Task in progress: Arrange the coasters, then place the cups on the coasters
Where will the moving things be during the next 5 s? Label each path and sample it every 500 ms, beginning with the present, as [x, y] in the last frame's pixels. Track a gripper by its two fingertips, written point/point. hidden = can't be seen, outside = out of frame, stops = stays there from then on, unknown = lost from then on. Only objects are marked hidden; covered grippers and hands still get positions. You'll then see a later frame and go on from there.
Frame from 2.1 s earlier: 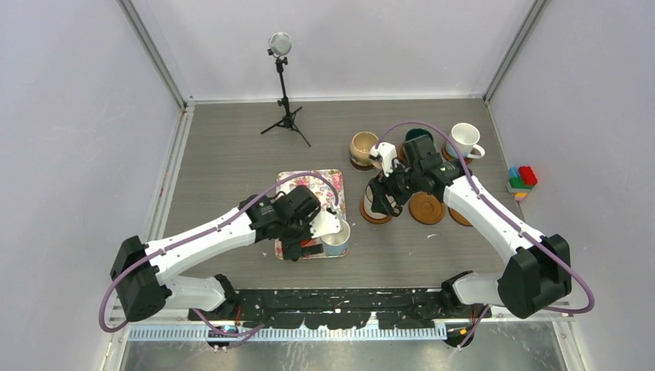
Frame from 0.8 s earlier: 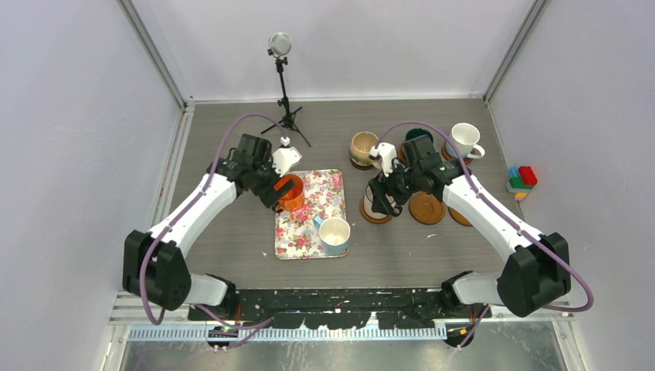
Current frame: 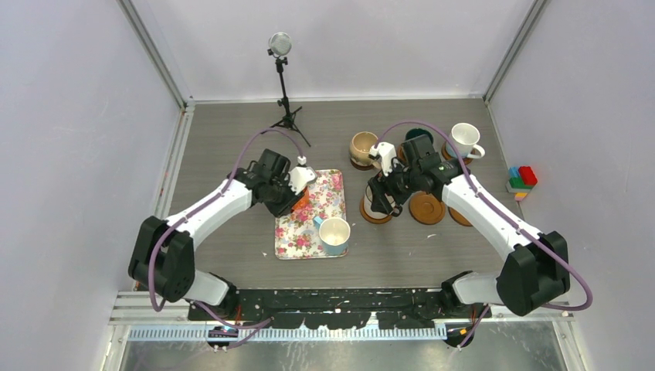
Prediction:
orange mug: [296, 196] [300, 185] [302, 179] [303, 177] [304, 177] [306, 178] [318, 167] [375, 157] [423, 183] [428, 195] [429, 197]
robot's left gripper: [283, 206]/[287, 212] [310, 193]/[315, 199] [303, 166]/[319, 182] [252, 180]/[274, 190] stops
robot's right gripper: [372, 209]/[385, 194] [369, 201]/[383, 188] [356, 186]/[372, 172] [325, 185]/[338, 168] [320, 190]/[328, 178] [316, 186]/[318, 183] [331, 181]/[333, 177] [398, 169]/[401, 167] [438, 205]/[442, 204] [437, 215]/[441, 213] [440, 214]/[444, 212]

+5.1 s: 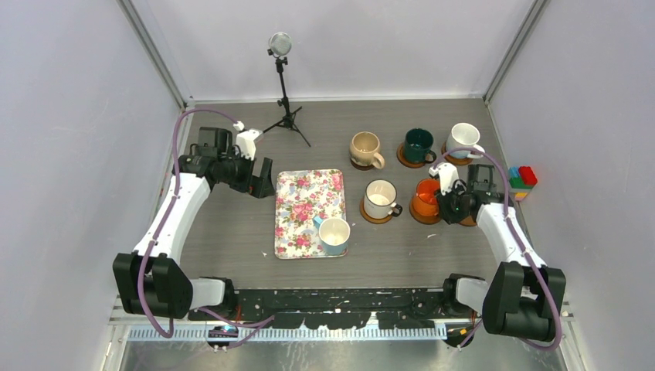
robot's left gripper: [250, 182]/[274, 192] [251, 183]/[275, 192] [251, 183]/[275, 192] [251, 183]/[275, 192] [252, 183]/[275, 192] [252, 183]/[275, 192] [252, 184]/[275, 192] [252, 184]/[276, 193] [281, 203]/[297, 219] [301, 205]/[314, 220] [317, 196]/[330, 211]
robot's right gripper: [441, 215]/[445, 213] [439, 215]/[443, 213] [438, 219]/[445, 214] [453, 225]/[469, 217] [459, 216]/[478, 210] [451, 216]/[469, 210] [452, 212]/[471, 207] [459, 203]/[479, 198] [429, 180]/[445, 169] [406, 197]/[414, 181] [403, 208]/[407, 189]

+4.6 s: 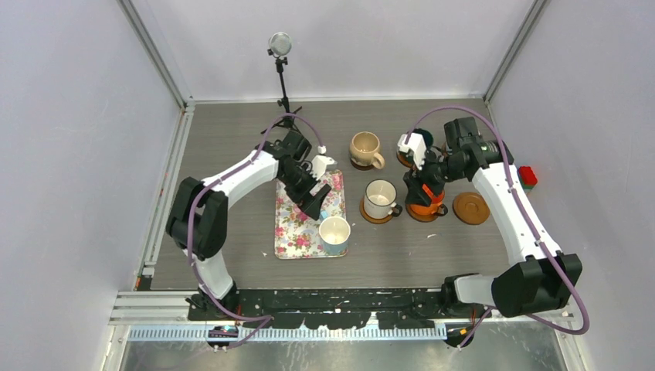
light blue mug: [334, 235] [335, 232] [335, 232] [335, 232] [335, 232] [335, 233] [334, 234] [333, 237] [330, 238] [351, 198] [375, 156]
robot's left gripper: [305, 203]/[318, 218] [320, 193]/[334, 209] [289, 185]/[306, 196] [283, 188]/[300, 197] [278, 187]/[295, 195] [275, 186]/[292, 194] [273, 187]/[291, 195] stops
robot's right gripper: [406, 201]/[413, 183] [400, 211]/[402, 191] [371, 208]/[364, 190] [352, 207]/[338, 191] [351, 209]/[335, 195] [350, 217]/[333, 205] [347, 218]/[339, 213] [350, 224]/[341, 217] [346, 225]/[343, 222] [343, 214]/[341, 210] [391, 167]/[393, 163]

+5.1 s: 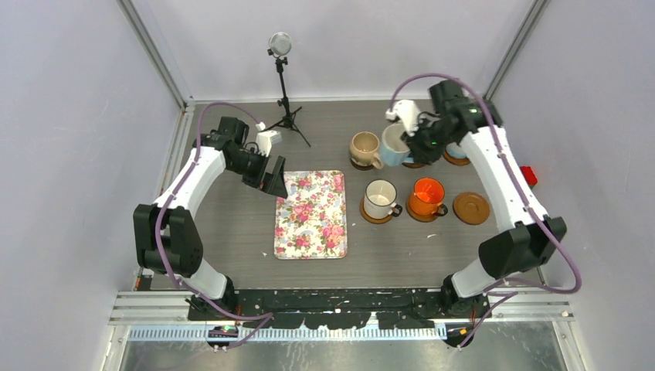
light blue mug: [395, 146] [451, 172] [484, 188] [486, 192] [482, 196] stops
robot's left gripper: [268, 188]/[287, 195] [269, 188]/[287, 196] [266, 195]/[285, 202] [262, 196]/[282, 203] [260, 191]/[281, 198] [260, 189]/[281, 197] [259, 187]/[281, 195] [260, 185]/[281, 193] [249, 180]/[271, 186] [266, 194]/[281, 197] [277, 193]/[278, 193]
robot's right gripper: [416, 160]/[419, 157] [487, 188]/[491, 185] [497, 209]/[502, 207] [497, 213]/[501, 212] [493, 216]/[497, 215] [492, 218]/[495, 216] [485, 220]/[500, 215] [493, 196]/[512, 189] [443, 158]/[461, 148] [424, 163]/[442, 154] [425, 164]/[444, 156]

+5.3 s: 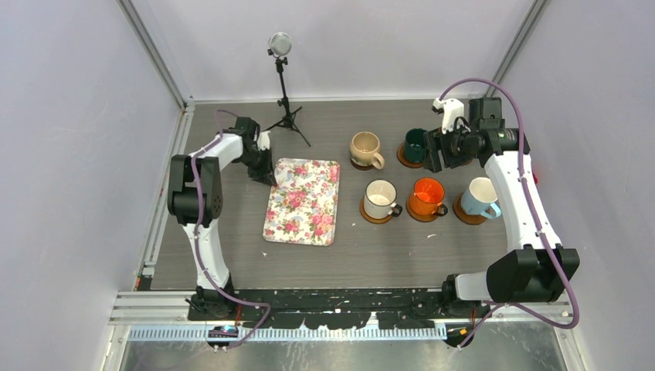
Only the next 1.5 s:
robot's left gripper: [274, 185]/[275, 184] [272, 178]/[278, 176] [234, 170]/[259, 166] [205, 176]/[231, 174]
robot's right gripper: [425, 165]/[444, 158] [425, 166]/[444, 159] [424, 167]/[443, 161] [447, 173]/[466, 173]

